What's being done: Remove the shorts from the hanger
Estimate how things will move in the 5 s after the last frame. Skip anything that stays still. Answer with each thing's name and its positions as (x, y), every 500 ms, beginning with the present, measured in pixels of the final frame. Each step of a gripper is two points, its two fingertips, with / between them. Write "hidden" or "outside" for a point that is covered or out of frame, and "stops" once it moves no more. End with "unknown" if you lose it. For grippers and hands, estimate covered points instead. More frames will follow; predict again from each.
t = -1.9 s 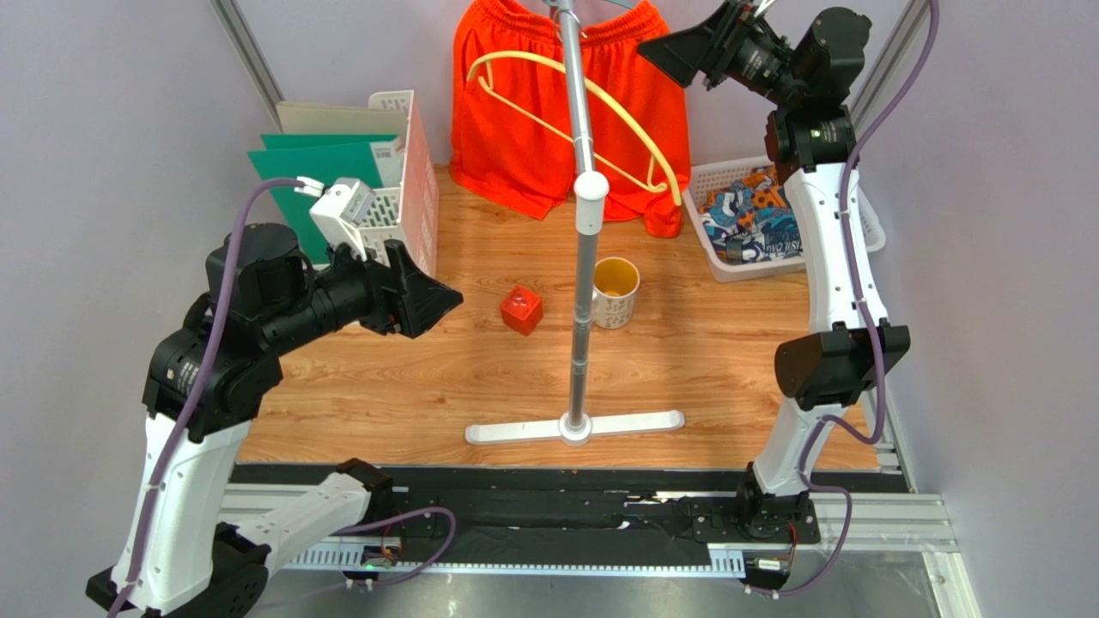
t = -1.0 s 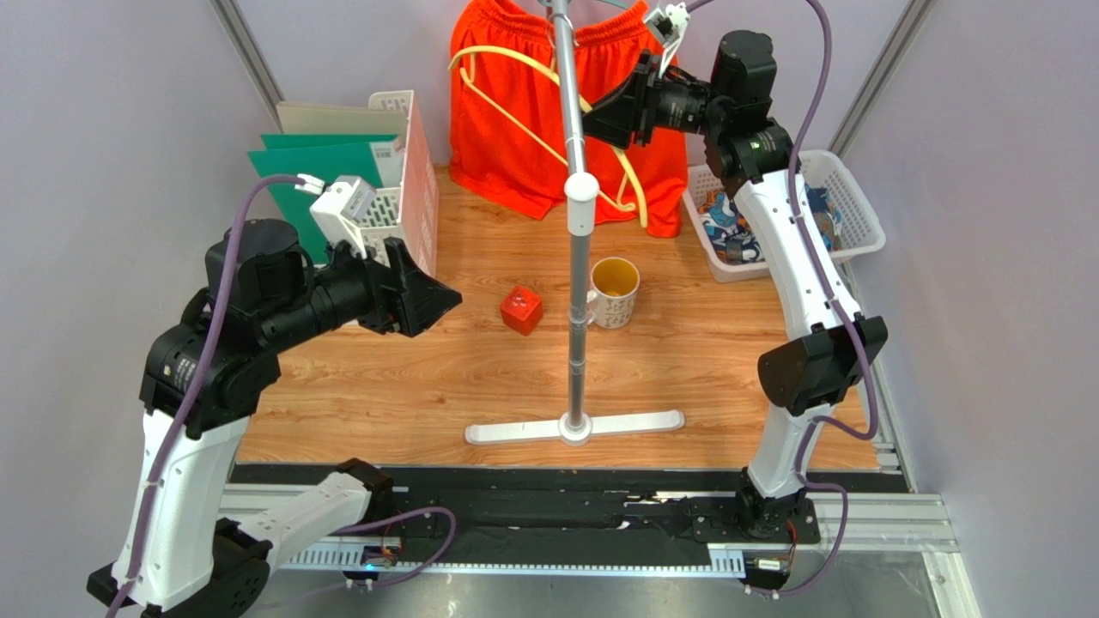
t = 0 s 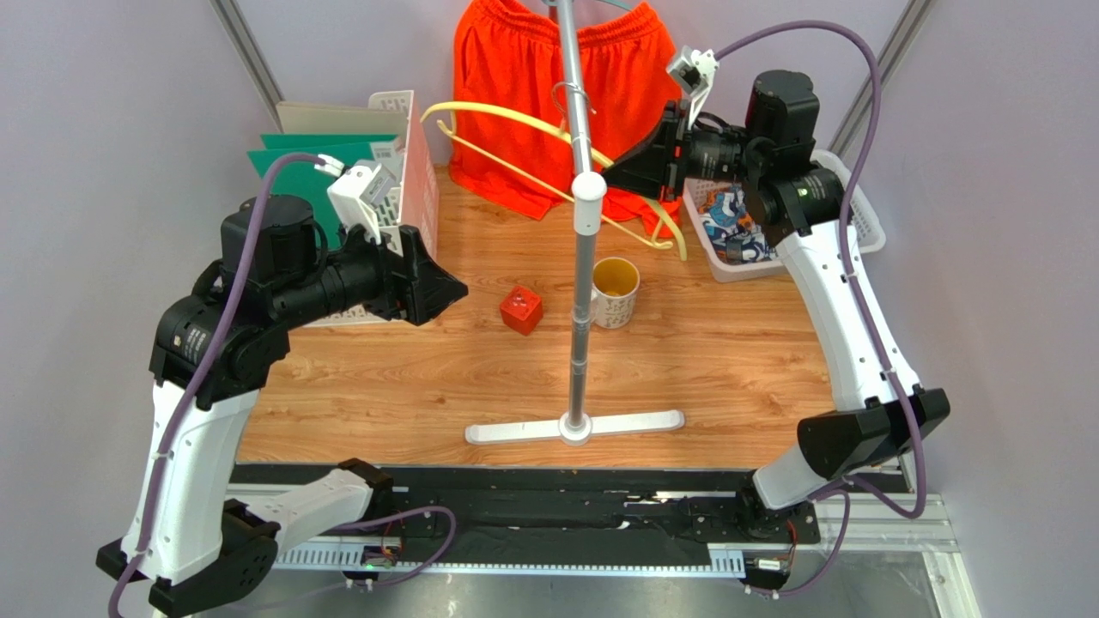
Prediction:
orange shorts: (570, 110) (570, 112) (570, 112) (568, 112) (563, 112) (551, 112) (556, 113) (555, 113) (516, 111) (528, 116) (535, 119)
teal hanger: (561, 7) (561, 7) (564, 7) (561, 7) (557, 7) (548, 7) (558, 7) (555, 7) (521, 12) (526, 12) (538, 12)
yellow hanger: (560, 161) (585, 177) (593, 174) (563, 171) (562, 168) (529, 178) (571, 168) (557, 175) (537, 181) (543, 178) (550, 175)
robot's left gripper: (428, 275)/(465, 287) (431, 280)/(468, 292) (430, 281)/(467, 293) (427, 294)/(463, 305) (414, 292)/(452, 303) (398, 290)/(439, 297) (401, 283)/(442, 288) (405, 263)/(448, 267) (405, 258)/(448, 262) (402, 261)/(444, 270) (399, 263)/(441, 273)
robot's right gripper: (599, 177)/(600, 176) (608, 179)/(640, 157) (685, 111)/(731, 114) (680, 12)/(720, 27) (636, 51)/(674, 50) (615, 51)/(656, 43) (629, 47)/(676, 33) (618, 45)/(649, 27) (595, 57)/(597, 55) (601, 56)/(603, 55) (621, 47)/(624, 45)

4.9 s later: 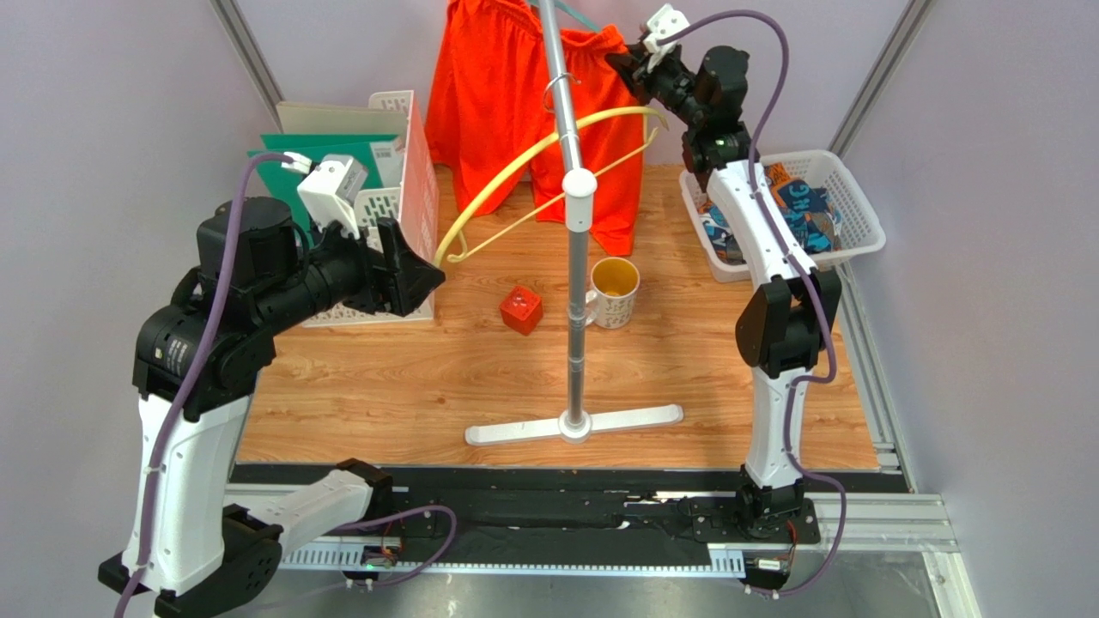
orange shorts: (534, 120) (544, 113) (538, 129) (549, 153) (545, 179) (546, 190) (549, 201) (528, 221) (529, 221) (529, 219) (534, 212)
teal hanger: (539, 12) (529, 9) (520, 22) (524, 44) (519, 81) (519, 94) (525, 113) (522, 137) (522, 139) (522, 133) (530, 118)
yellow hanger: (548, 175) (566, 173) (557, 165) (566, 166) (564, 173) (571, 165) (565, 168) (573, 173) (574, 170) (574, 166) (583, 171)
robot's left gripper: (400, 264)/(442, 273) (400, 243)/(440, 255) (405, 174)/(442, 180) (438, 69)/(465, 58) (478, 62)/(503, 51) (485, 54)/(507, 48) (527, 70)/(527, 70) (527, 91)/(527, 91) (528, 91)/(528, 91) (528, 90)/(528, 90) (539, 70)/(539, 70)
robot's right gripper: (615, 52)/(618, 50) (605, 44)/(607, 42) (609, 56)/(611, 53) (608, 80)/(610, 78) (606, 113)/(607, 110) (607, 128)/(608, 125) (607, 146)/(611, 140) (629, 142)/(672, 136) (642, 144)/(673, 177) (610, 141)/(632, 166) (603, 113)/(621, 131)

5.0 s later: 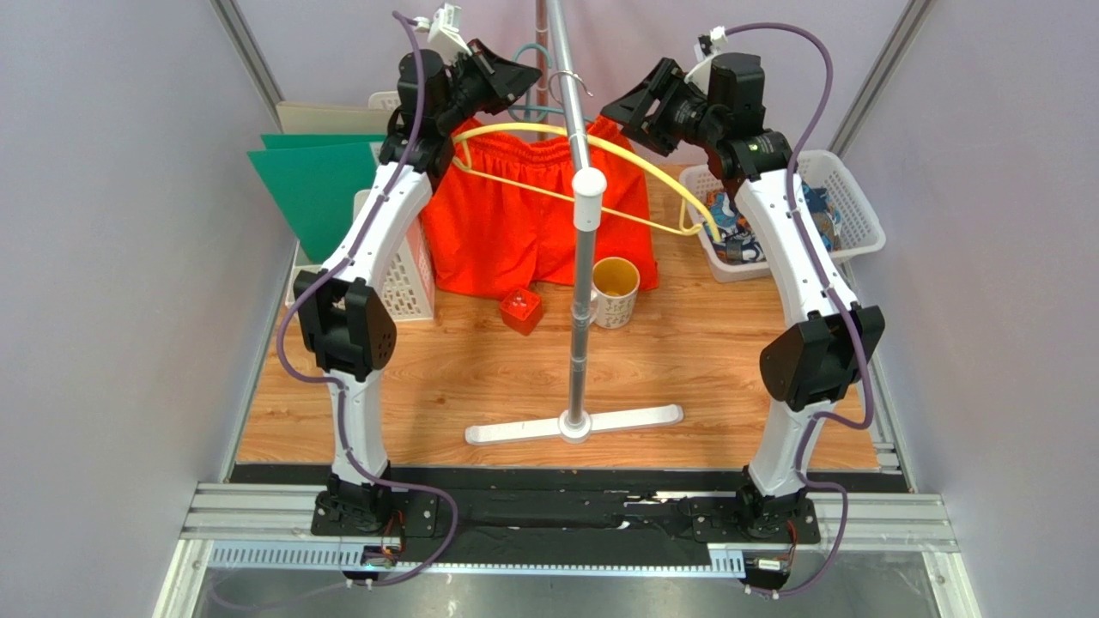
teal hanger: (531, 117) (541, 108) (541, 113) (543, 121) (545, 116) (553, 93) (550, 100) (556, 106) stops
robot's left gripper: (539, 70)/(539, 70) (555, 63)/(555, 63) (556, 70)/(556, 70) (544, 81)/(544, 81) (529, 70)/(529, 70) (523, 53)/(523, 53) (521, 45)/(521, 45) (529, 53)/(529, 53) stops
robot's right gripper: (603, 112)/(621, 130) (598, 119)/(614, 136) (610, 135)/(613, 139) (629, 138)/(629, 138) (633, 154)/(633, 154) (645, 157)/(645, 157) (642, 134)/(652, 157) (647, 81)/(655, 102) (616, 111)/(625, 126) (592, 106)/(596, 113) (584, 104)/(584, 104)

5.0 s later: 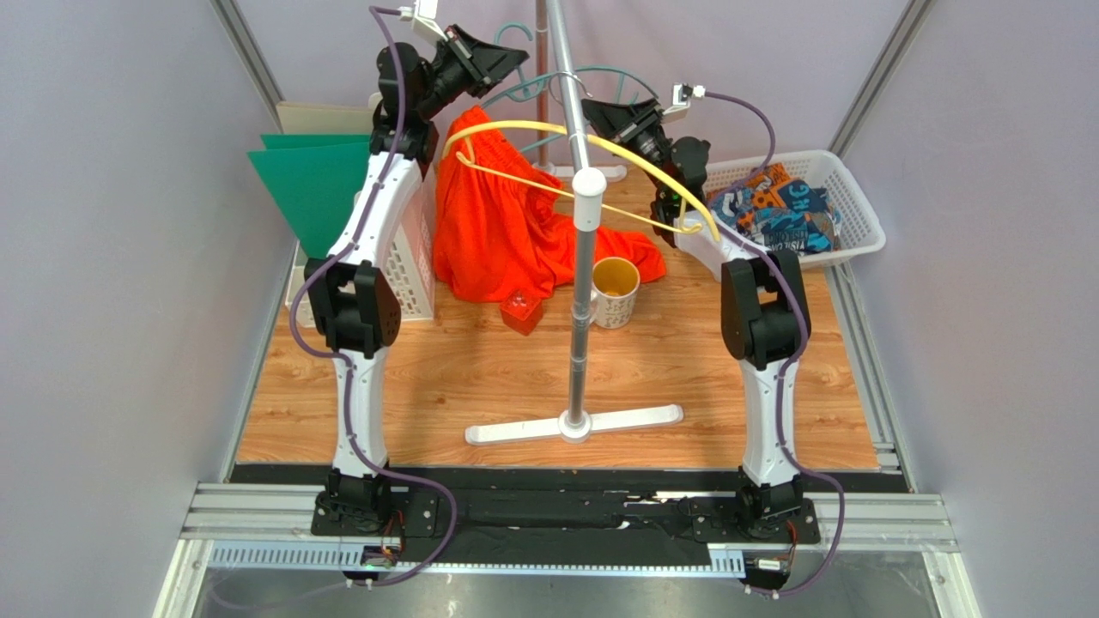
orange shorts: (522, 225) (534, 255) stops
teal hanger: (556, 108) (565, 107) (590, 91) (607, 95) (610, 67) (600, 42) (585, 32) (595, 44) (573, 52) (548, 60) (556, 63)
robot's left gripper: (527, 52)/(527, 52) (520, 71)/(530, 59) (465, 55)/(478, 37) (436, 94)/(451, 77) (405, 239)/(424, 232) (421, 277)/(438, 271) (427, 269)/(440, 262) (426, 271)/(438, 263) (423, 273)/(436, 266) (423, 279)/(437, 273) (410, 278)/(430, 276)
robot's right gripper: (583, 104)/(583, 104) (595, 102)/(595, 102) (631, 65)/(631, 65) (639, 84)/(639, 84) (642, 51)/(643, 51) (640, 24)/(640, 24) outside (646, 27)/(646, 27) (646, 50)/(649, 60) (641, 103)/(653, 115) (631, 148)/(658, 160)

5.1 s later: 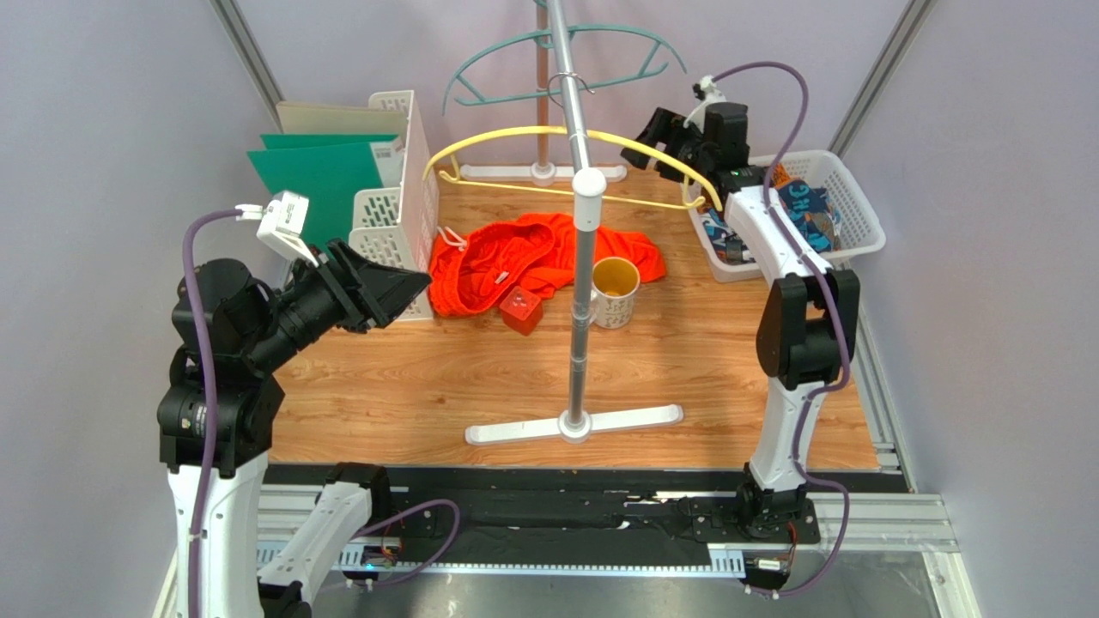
orange shorts: (538, 263) (538, 263) (538, 263) (585, 236) (629, 217) (632, 220) (632, 220) (637, 225) (638, 223) (666, 195) (741, 135)
teal hanger: (560, 64) (539, 58) (530, 60) (543, 64) (554, 64) (552, 65) (551, 65) (533, 62) (551, 67) stops
robot's left gripper: (407, 274)/(428, 272) (412, 263)/(433, 259) (414, 270)/(433, 266) (417, 283)/(434, 278) (417, 284)/(434, 279) (423, 279)/(441, 272) (408, 274)/(429, 270) (406, 285)/(428, 281) (406, 297)/(427, 295) (406, 301)/(426, 298) (401, 318)/(422, 315)
robot's right gripper: (622, 155)/(654, 166) (614, 224)/(650, 233) (628, 249)/(629, 249) (681, 164)/(681, 164) (659, 115)/(661, 116) (630, 201)/(668, 218) (615, 181)/(655, 187) (619, 228)/(659, 222) (633, 229)/(633, 229) (693, 130)/(694, 131) (798, 35)/(799, 36)

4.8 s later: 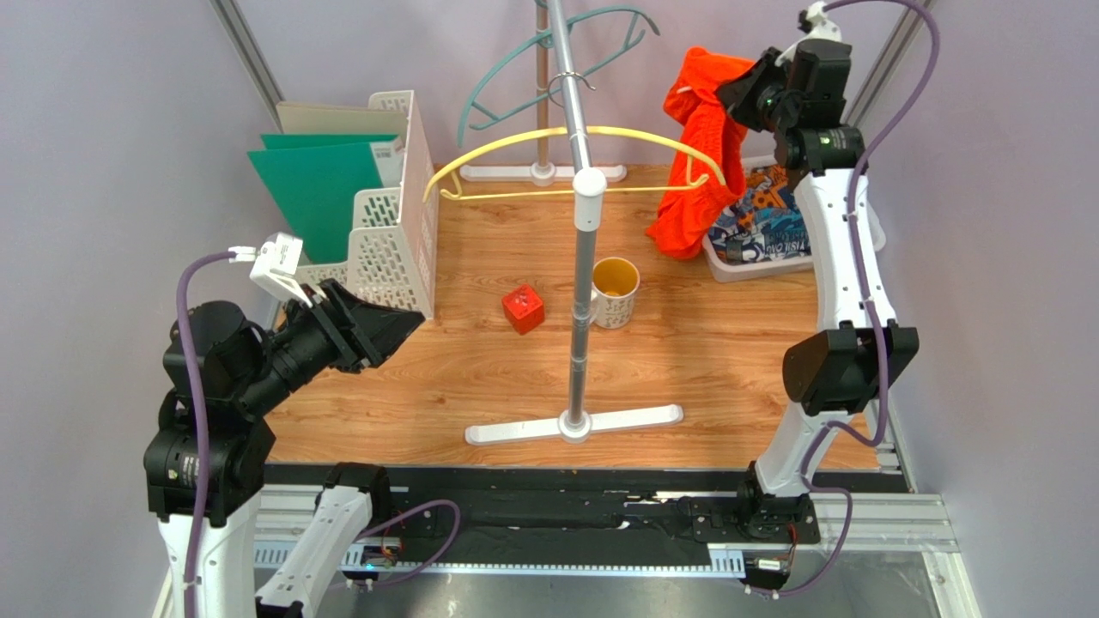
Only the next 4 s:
orange shorts: (702, 151) (787, 116) (772, 167) (766, 202) (762, 210) stops
robot's left gripper: (401, 313)/(421, 311) (402, 327)/(423, 323) (408, 345)/(429, 339) (412, 352)/(433, 345) (433, 370)/(451, 363) (435, 371)/(452, 365) (444, 371)/(459, 366) (477, 372)/(490, 368) (500, 393)/(499, 392)
robot's right gripper: (726, 95)/(726, 95) outside (797, 81)/(797, 82) (806, 177)/(806, 178) (784, 208)/(785, 210) (784, 220)/(785, 224) (787, 201)/(812, 241) (675, 270)/(708, 300) (673, 350)/(676, 371)

